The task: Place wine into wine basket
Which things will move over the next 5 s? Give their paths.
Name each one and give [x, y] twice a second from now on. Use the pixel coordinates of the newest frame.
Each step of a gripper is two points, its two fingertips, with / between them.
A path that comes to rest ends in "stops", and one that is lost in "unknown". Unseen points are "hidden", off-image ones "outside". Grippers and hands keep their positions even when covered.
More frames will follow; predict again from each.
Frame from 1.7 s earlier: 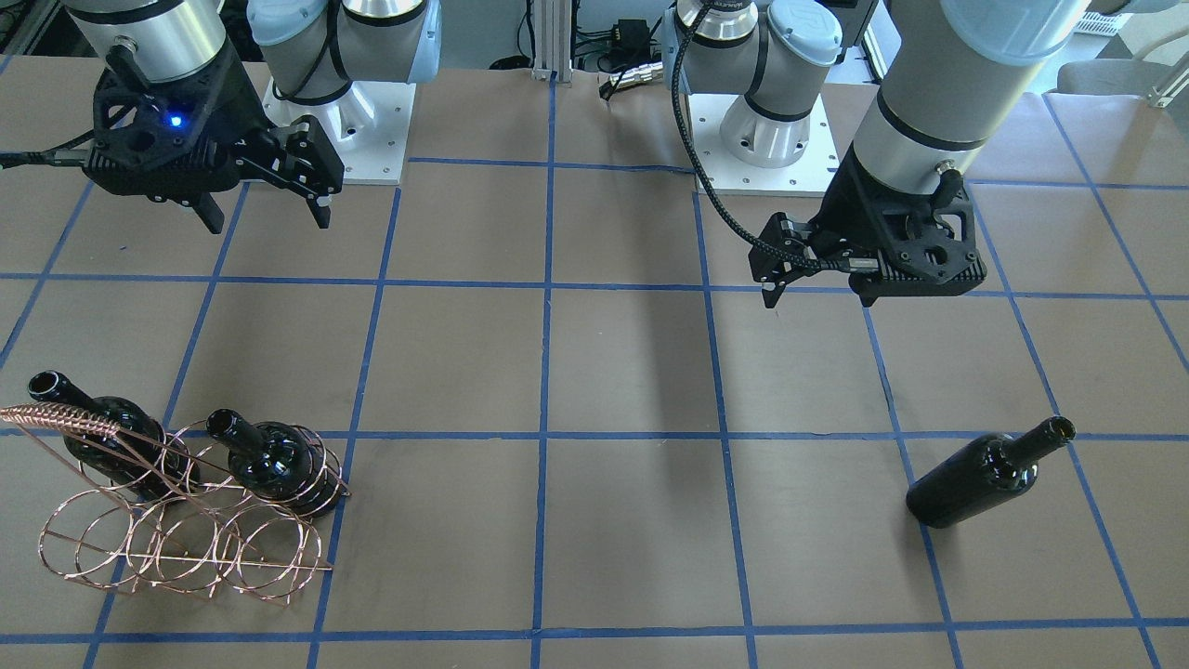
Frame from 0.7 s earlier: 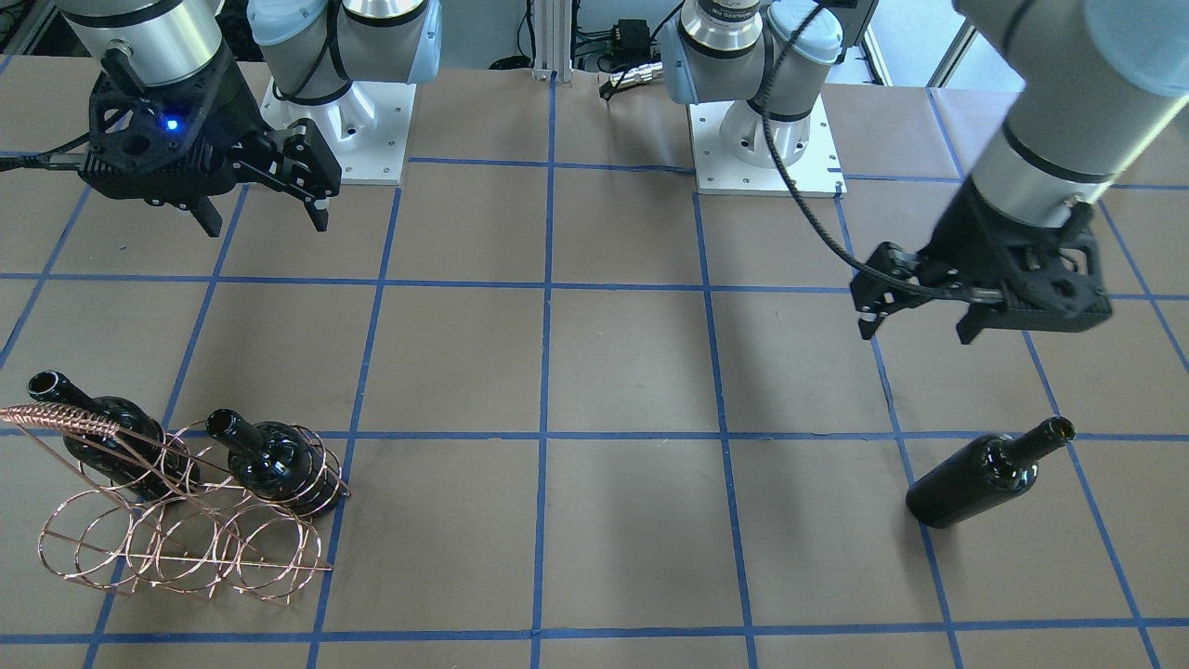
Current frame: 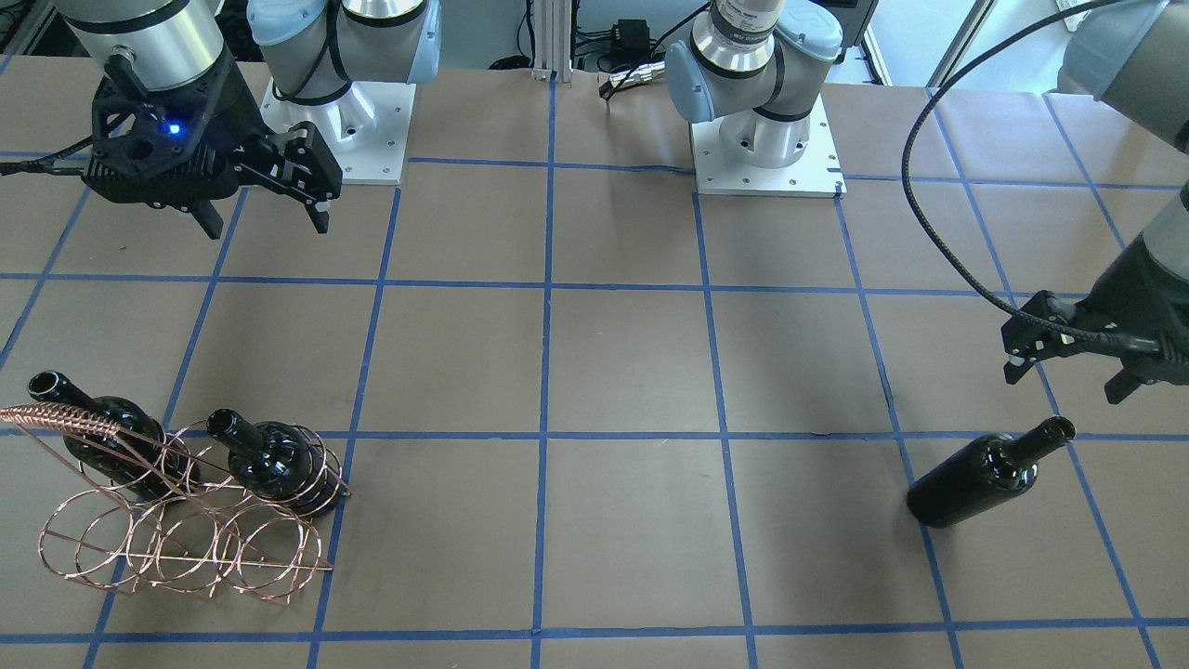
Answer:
dark wine bottle: [983, 476] [983, 476] [983, 476] [966, 466] [930, 446] [815, 407] [630, 352] [591, 332] [576, 317] [572, 302] [573, 286]
robot's left gripper: [1116, 421]/[1023, 402] [1087, 451]/[1002, 433] [1080, 453]/[1016, 442] [1056, 448]/[1027, 443] [1035, 428]/[1006, 424] [889, 372]/[858, 371] [667, 313]/[637, 315] [610, 304]/[582, 307] [597, 296]/[569, 298] [591, 274]/[565, 276] [595, 257]/[568, 259]

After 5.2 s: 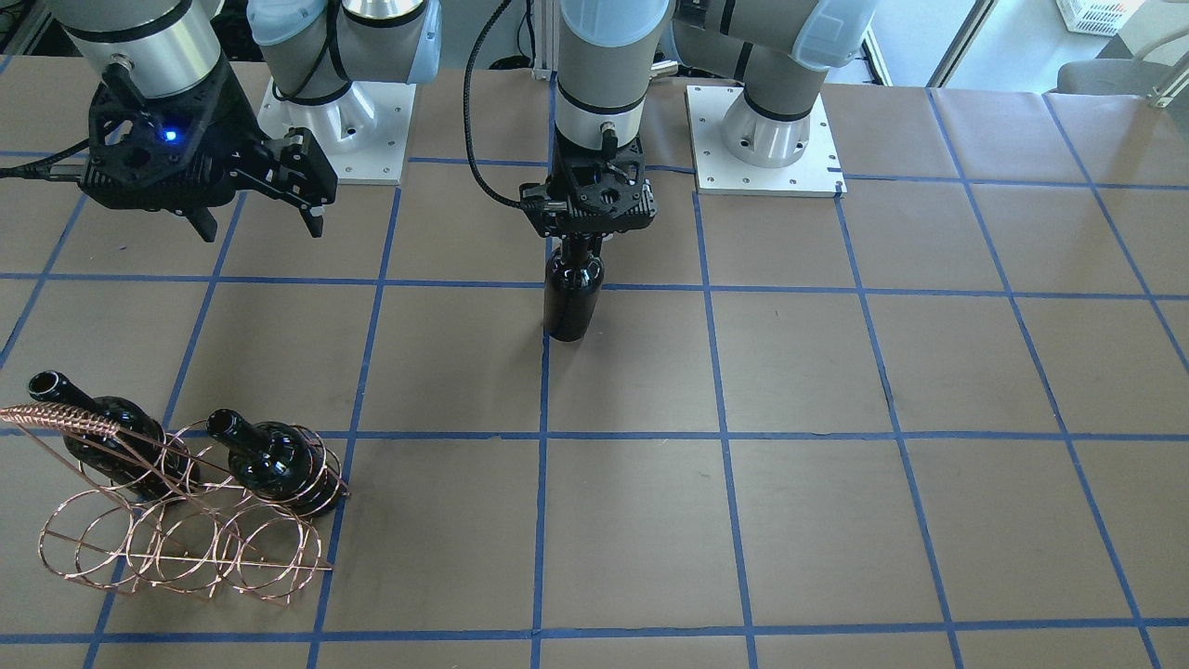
robot's left gripper: [594, 256]/[568, 258] [594, 255]/[568, 258] [596, 255]/[565, 259] [618, 249]/[545, 258] [676, 261]/[596, 267] [836, 276]/[749, 276] [853, 275]/[766, 274] [867, 252]/[778, 254] [860, 249]/[773, 250] stops
robot's right gripper: [322, 242]/[225, 247] [315, 243]/[217, 247] [289, 244]/[188, 242] [308, 244]/[210, 245] [312, 245]/[214, 248] [320, 251]/[221, 252] [429, 260]/[333, 261] [548, 244]/[461, 247] [598, 234]/[518, 236] [605, 230]/[530, 231] [599, 232]/[537, 233]

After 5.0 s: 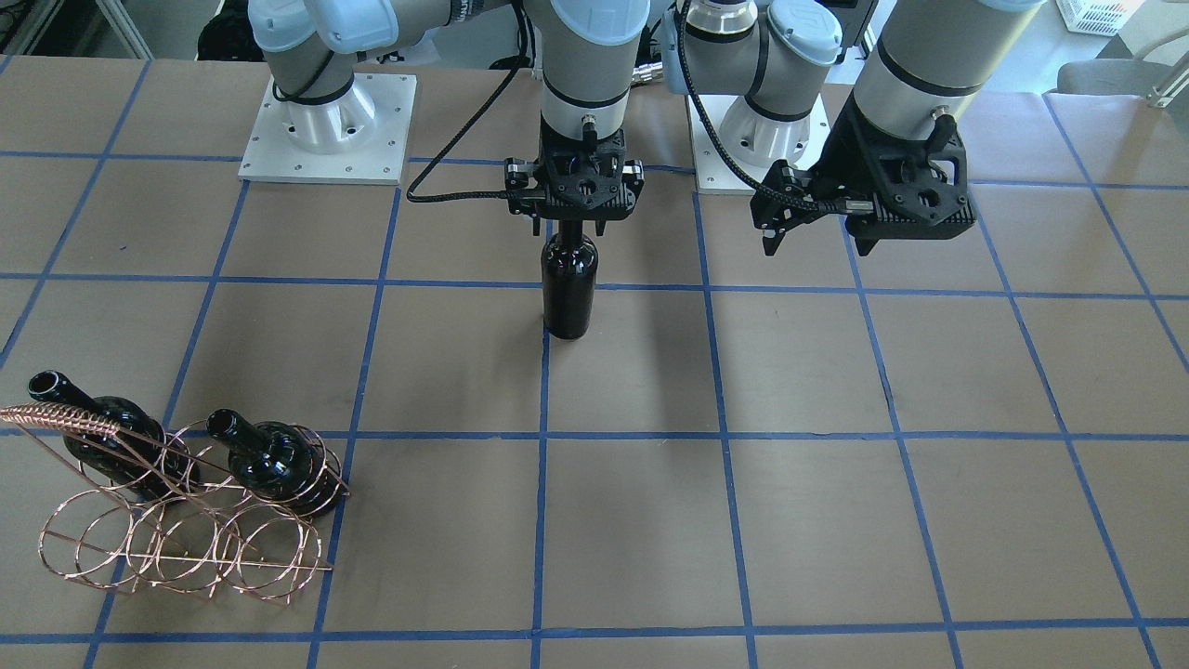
dark wine bottle: [568, 271] [567, 271] [565, 271] [565, 271] [565, 271] [565, 271] [545, 263] [499, 244] [436, 223] [306, 194] [222, 199]
robot's right gripper: [598, 232]/[538, 233] [588, 236]/[553, 237] [575, 237]/[575, 237] [588, 236]/[568, 237] [605, 224]/[537, 226] [602, 218]/[532, 219] [582, 225]/[556, 226] [575, 214]/[548, 214] [448, 155]/[415, 155] [330, 102]/[293, 101] [184, 112]/[142, 113]

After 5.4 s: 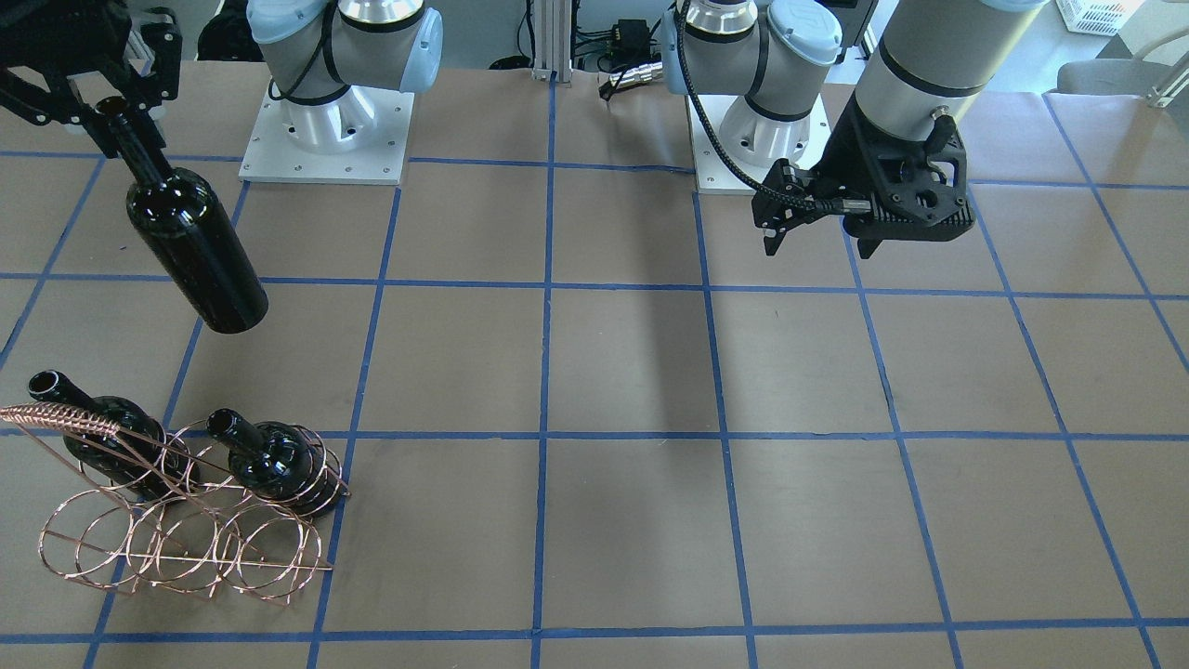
dark wine bottle: [188, 232] [157, 290] [126, 348] [113, 384] [121, 397] [129, 405] [138, 408] [149, 416] [161, 424] [171, 433] [178, 440]
robot's right gripper: [163, 161]/[122, 171] [130, 220]/[87, 233] [84, 278]/[38, 293] [81, 310]/[36, 326] [92, 334]/[50, 352] [106, 340]/[66, 360] [112, 344]/[73, 365] [119, 352]/[81, 372] [129, 367]/[94, 389] [138, 389]/[104, 411] [143, 403]/[110, 425]

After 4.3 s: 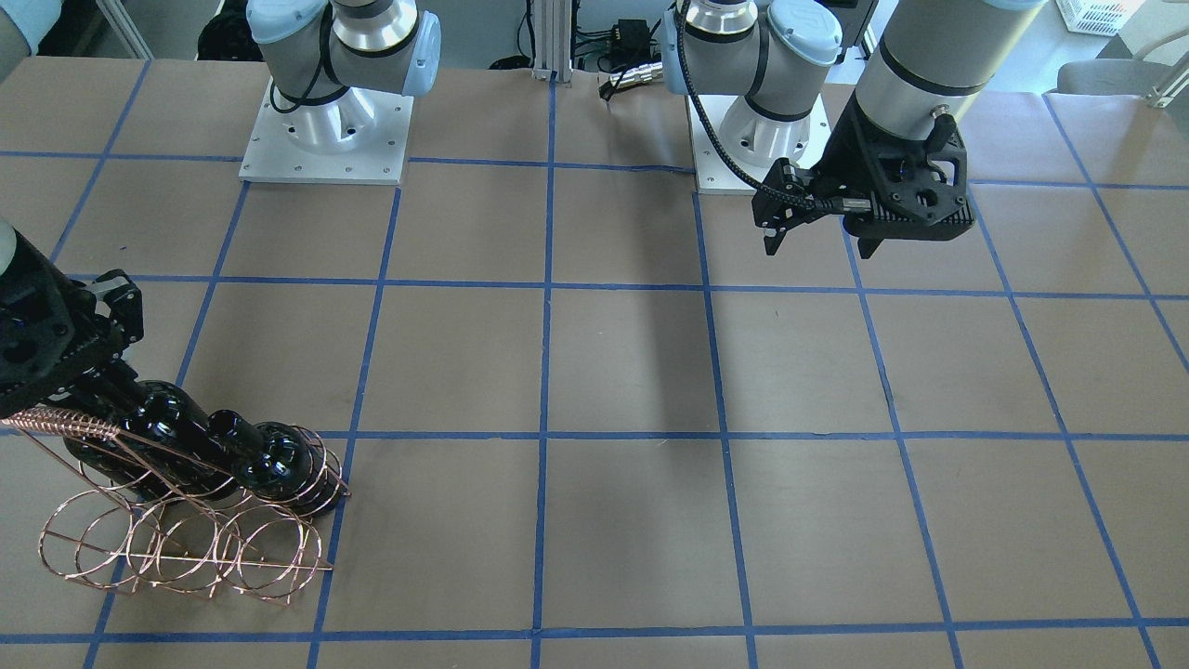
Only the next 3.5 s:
robot's right gripper: [136, 382]/[102, 404] [140, 399]/[107, 421] [146, 404]/[112, 427] [159, 348]/[62, 408] [152, 255]/[37, 303] [174, 213]/[59, 216] [248, 212]/[150, 204] [300, 209]/[202, 205]

